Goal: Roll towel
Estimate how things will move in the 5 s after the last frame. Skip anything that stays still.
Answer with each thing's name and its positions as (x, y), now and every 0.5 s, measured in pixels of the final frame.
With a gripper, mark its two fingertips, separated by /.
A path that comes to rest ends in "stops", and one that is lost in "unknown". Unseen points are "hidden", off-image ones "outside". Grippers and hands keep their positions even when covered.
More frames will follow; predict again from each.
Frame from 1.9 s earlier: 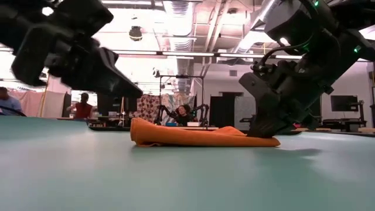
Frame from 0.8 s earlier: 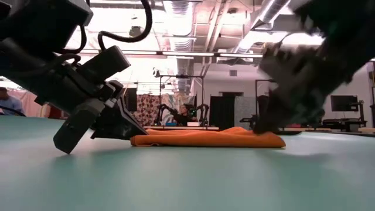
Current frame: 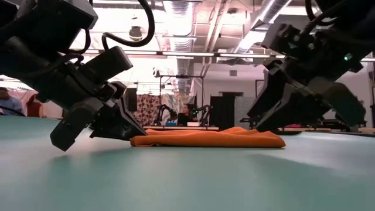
orange towel: (207, 138) (207, 138) (207, 138) (203, 138) (204, 131) (208, 124) (212, 118) (216, 120) (220, 123) (223, 126) (216, 122)
robot's left gripper: (130, 157)/(130, 157) (130, 158)/(130, 158) (129, 158)/(129, 158) (129, 154)/(129, 154) (131, 123)/(131, 123) (140, 96)/(140, 96) (167, 94)/(167, 94) (162, 91)/(162, 91) (163, 135)/(163, 135) (162, 115)/(162, 115) (180, 80)/(180, 80)
robot's right gripper: (257, 128)/(249, 113) (264, 144)/(255, 130) (269, 162)/(262, 148) (263, 164)/(262, 161) (257, 130)/(257, 130) (258, 102)/(258, 103) (256, 91)/(256, 91) (249, 92)/(249, 92) (263, 98)/(263, 99) (269, 106)/(269, 106) (257, 99)/(257, 99)

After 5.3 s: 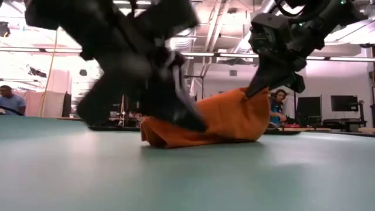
orange towel: (210, 121) (214, 117) (245, 122) (276, 128) (283, 136) (278, 142) (283, 143) (289, 143) (293, 145) (296, 146) (283, 142)
robot's left gripper: (204, 124)/(204, 124) (175, 133)/(175, 133) (174, 126)/(174, 126) (176, 123)/(176, 123) (199, 91)/(199, 91) (241, 91)/(241, 91) (237, 151)/(237, 151) (218, 169)/(218, 169) (216, 141)/(216, 141) (261, 82)/(261, 82) (245, 130)/(245, 130)
robot's right gripper: (247, 94)/(248, 95) (251, 86)/(251, 86) (266, 65)/(266, 66) (327, 71)/(326, 73) outside outside outside outside outside outside outside

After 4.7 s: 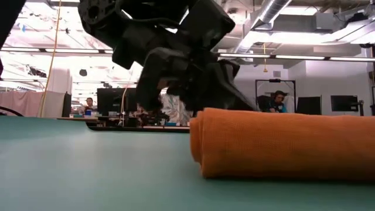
orange towel: (296, 146) (274, 139) (273, 135) (269, 132) (263, 130) (256, 130) (249, 129) (236, 129) (220, 129) (203, 129) (186, 128)
robot's left gripper: (257, 112)/(257, 112) (237, 140)/(236, 140) (217, 158)/(217, 158) (205, 168)/(205, 168) (191, 162)/(191, 162) (190, 100)/(190, 100) (190, 94)/(190, 94) (192, 100)/(192, 100) (176, 110)/(176, 110) (135, 130)/(135, 130) (138, 128)/(138, 128)
robot's right gripper: outside outside outside outside outside (351, 143)/(353, 145) (323, 121)/(324, 122) (296, 120)/(297, 121) (289, 120)/(289, 121) (277, 120)/(277, 120) (248, 107)/(249, 108)

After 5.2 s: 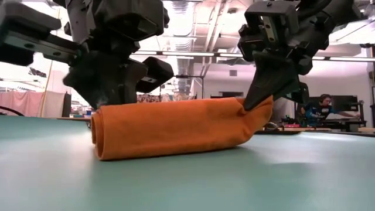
orange towel: (179, 127) (168, 123) (168, 125) (171, 124) (181, 130) (188, 137) (180, 141) (168, 137) (170, 134) (174, 135) (178, 136)
robot's left gripper: (125, 129)/(125, 129) (113, 131)/(113, 131) (117, 125)/(117, 125) (125, 133)/(125, 133) (139, 87)/(139, 87) (131, 149)/(131, 149) (109, 147)/(109, 147) (106, 148)/(106, 148) (107, 153)/(107, 153) (125, 151)/(125, 151) (118, 156)/(118, 156)
robot's right gripper: (245, 107)/(245, 108) (229, 94)/(229, 95) (224, 93)/(224, 94) (225, 93)/(225, 93) (261, 113)/(261, 114) (286, 129)/(285, 129) (271, 127)/(270, 128) (240, 105)/(240, 105) (246, 107)/(246, 108) (243, 106)/(243, 107) (250, 141)/(250, 142)

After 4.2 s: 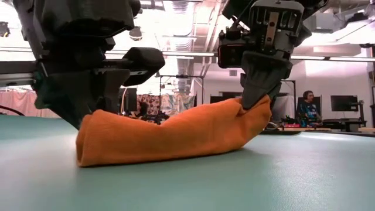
orange towel: (172, 134) (176, 135) (179, 137) (182, 137) (183, 131) (182, 133) (171, 134) (163, 133) (163, 132) (159, 131) (156, 129)
robot's left gripper: (114, 151)/(114, 151) (127, 152)/(127, 152) (112, 162)/(112, 162) (102, 171)/(102, 171) (103, 170)/(103, 170) (105, 169)/(105, 169) (106, 151)/(106, 151) (102, 146)/(102, 146) (103, 152)/(103, 152) (113, 142)/(113, 142) (110, 71)/(110, 71)
robot's right gripper: (243, 107)/(243, 107) (243, 110)/(243, 111) (245, 147)/(245, 148) (237, 122)/(237, 123) (248, 109)/(248, 110) (245, 126)/(245, 127) (231, 130)/(232, 131) (222, 130)/(223, 131) (216, 125)/(216, 126) (216, 134)/(217, 134) (215, 134)/(216, 135)

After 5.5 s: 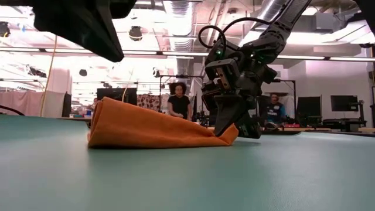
orange towel: (156, 129) (156, 129) (156, 129) (156, 129) (156, 129) (158, 134) (158, 139) (157, 137) (156, 135) stops
robot's left gripper: (123, 58)/(123, 58) (132, 99)/(132, 99) (115, 94)/(115, 94) (123, 52)/(123, 52) (127, 90)/(127, 90) (127, 116)/(127, 116) (103, 143)/(103, 143) (92, 147)/(92, 147) (85, 149)/(85, 149) (85, 150)/(85, 150) (91, 150)/(91, 150)
robot's right gripper: (215, 134)/(215, 135) (214, 134)/(215, 135) (215, 135)/(215, 135) (214, 135)/(215, 136) (214, 135)/(215, 136) (215, 136)/(215, 136) (211, 137)/(212, 138) (203, 129)/(205, 134) (197, 107)/(199, 116) (186, 109)/(186, 110) (182, 106)/(182, 106)

